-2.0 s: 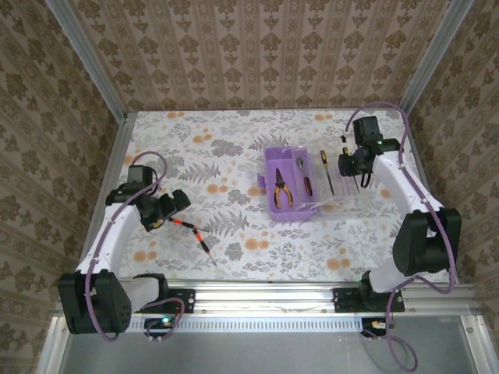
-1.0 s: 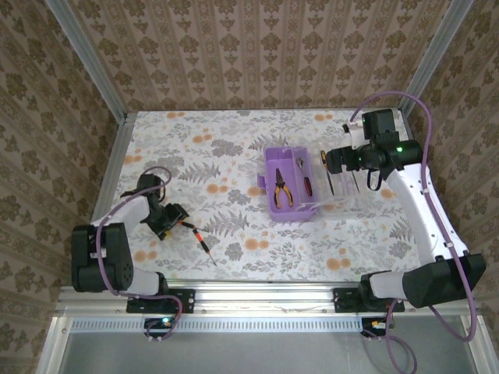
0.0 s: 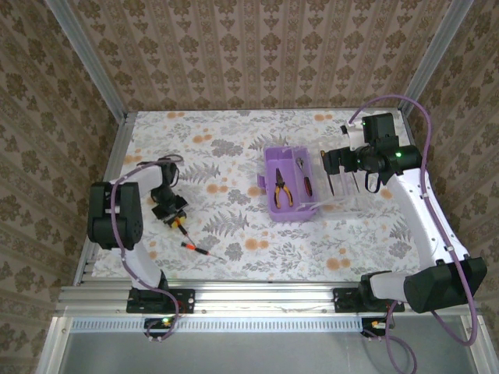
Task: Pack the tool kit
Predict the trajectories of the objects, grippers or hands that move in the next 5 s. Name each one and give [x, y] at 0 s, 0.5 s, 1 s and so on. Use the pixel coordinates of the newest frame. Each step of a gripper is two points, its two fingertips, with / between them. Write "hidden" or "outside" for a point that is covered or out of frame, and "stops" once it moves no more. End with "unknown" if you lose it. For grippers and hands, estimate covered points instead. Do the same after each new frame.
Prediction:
orange and black screwdriver: [183, 231] [191, 202] [220, 188] [248, 174] [277, 160] [278, 164] [318, 170] [351, 175] stops
orange and black screwdriver: [199, 250] [195, 267] [195, 265] [196, 263] stops
robot's left gripper: [177, 225]/[181, 223] [185, 195]/[186, 194] [207, 156]/[207, 156] [260, 154]/[261, 154] [275, 154]/[275, 154] [267, 149]/[280, 146] [181, 168]/[208, 161] [170, 210]/[198, 200] [169, 234]/[193, 216] [179, 255]/[203, 236] [188, 269]/[207, 248]
robot's right gripper: [329, 160]/[359, 153] [327, 161]/[356, 153] [289, 182]/[310, 168] [264, 174]/[279, 164] [268, 165]/[273, 162] [272, 164]/[275, 162] [335, 159]/[338, 159] [346, 168]/[349, 168] [342, 169]/[350, 168] [335, 164]/[355, 160] [330, 159]/[351, 155]

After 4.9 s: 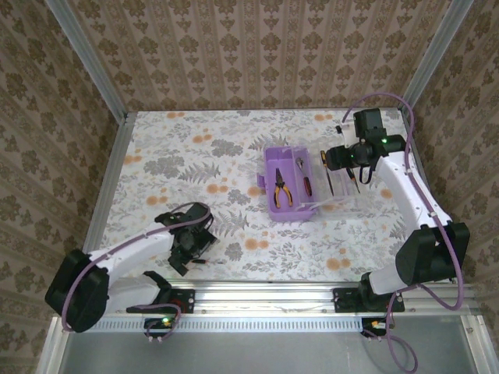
orange and black screwdriver: [196, 261] [196, 261] [203, 256] [226, 183] [260, 145] [274, 146] [285, 147] [303, 145] [335, 151] [333, 157] [330, 167]
robot's left gripper: [187, 267]/[208, 246] [189, 266]/[202, 253] [198, 253]/[201, 251] [225, 181]/[225, 180] [262, 149]/[262, 149] [284, 151]/[284, 151] [283, 154]/[286, 153] [239, 159]/[261, 149] [198, 168]/[225, 161] [194, 173]/[221, 167] [193, 176]/[220, 169]
robot's right gripper: [331, 160]/[352, 155] [330, 155]/[350, 150] [329, 156]/[349, 150] [316, 161]/[338, 154] [281, 169]/[297, 163] [274, 165]/[284, 161] [278, 165]/[281, 164] [301, 157]/[304, 157] [333, 166]/[336, 165] [333, 174]/[336, 173] [328, 174]/[340, 171]

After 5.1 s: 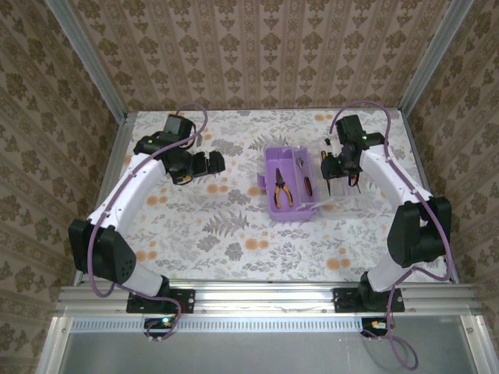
robot's left gripper: [193, 175]/[219, 169] [180, 176]/[208, 170] [136, 177]/[166, 171] [127, 192]/[157, 186] [126, 172]/[158, 167] [172, 182]/[200, 183] [218, 177]/[242, 179] [239, 171]/[261, 173] [246, 171]/[268, 173] [249, 167]/[272, 170] [242, 182]/[264, 185]
robot's right gripper: [328, 173]/[341, 170] [326, 160]/[356, 154] [340, 161]/[369, 159] [351, 172]/[382, 173] [371, 143]/[400, 152] [376, 163]/[394, 183] [370, 166]/[388, 185] [363, 165]/[384, 182] [362, 163]/[383, 179] stops

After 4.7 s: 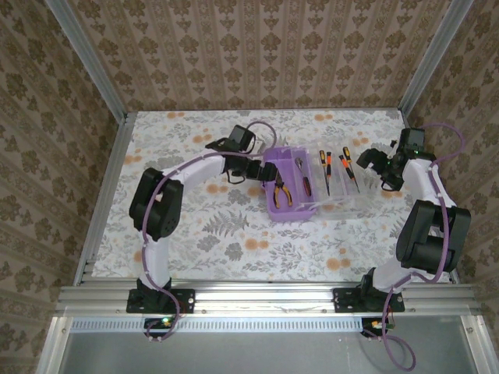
orange and black screwdriver: [348, 171] [343, 172] [340, 173] [340, 173] [336, 171] [324, 169] [311, 168] [307, 169] [299, 172] [294, 175] [294, 175]
orange and black screwdriver: [328, 169] [323, 170] [320, 171] [319, 171] [315, 169] [303, 167] [291, 166] [289, 168] [285, 173] [284, 177] [284, 177]
purple toolbox with clear lid: [311, 182] [308, 182] [306, 182] [306, 182] [304, 181] [302, 178] [300, 176] [296, 176] [288, 178] [281, 180] [281, 180]
robot's left gripper: [250, 173]/[272, 176] [236, 181]/[259, 183] [230, 177]/[254, 179] [228, 180]/[251, 181] [227, 184]/[250, 185] [227, 184]/[250, 185] [227, 184]/[250, 185] [228, 184]/[251, 185] [229, 183]/[252, 184] [226, 184]/[249, 185] [204, 173]/[228, 172]
robot's right gripper: [361, 163]/[383, 179] [358, 164]/[380, 179] [356, 164]/[377, 179] [353, 165]/[374, 179] [348, 163]/[370, 177] [336, 159]/[356, 172] [321, 161]/[343, 171] [310, 151]/[332, 159] [291, 156]/[312, 161] [286, 156]/[308, 162] [285, 164]/[310, 168]

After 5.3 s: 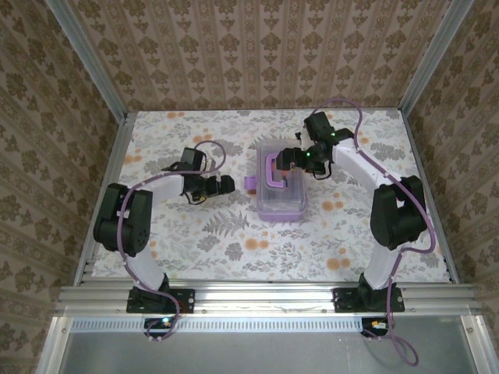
robot's left gripper: [211, 195]/[232, 189] [220, 188]/[239, 179] [245, 177]/[258, 167] [245, 182]/[255, 170] [247, 176]/[255, 164] [247, 168]/[255, 156] [252, 168]/[260, 156] [249, 179]/[261, 169] [249, 182]/[261, 171] [251, 174]/[262, 163] [250, 172]/[261, 161]

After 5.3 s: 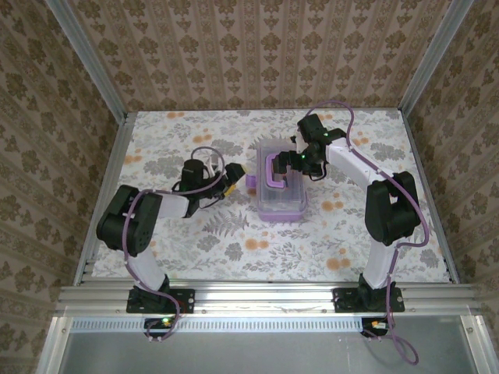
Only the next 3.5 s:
robot's left gripper: [235, 184]/[246, 172] [241, 182]/[250, 171] [246, 189]/[250, 185] [248, 185]/[249, 185] [243, 178]/[244, 177] [247, 171]/[252, 169] [252, 169]/[257, 167] [251, 171]/[256, 169]

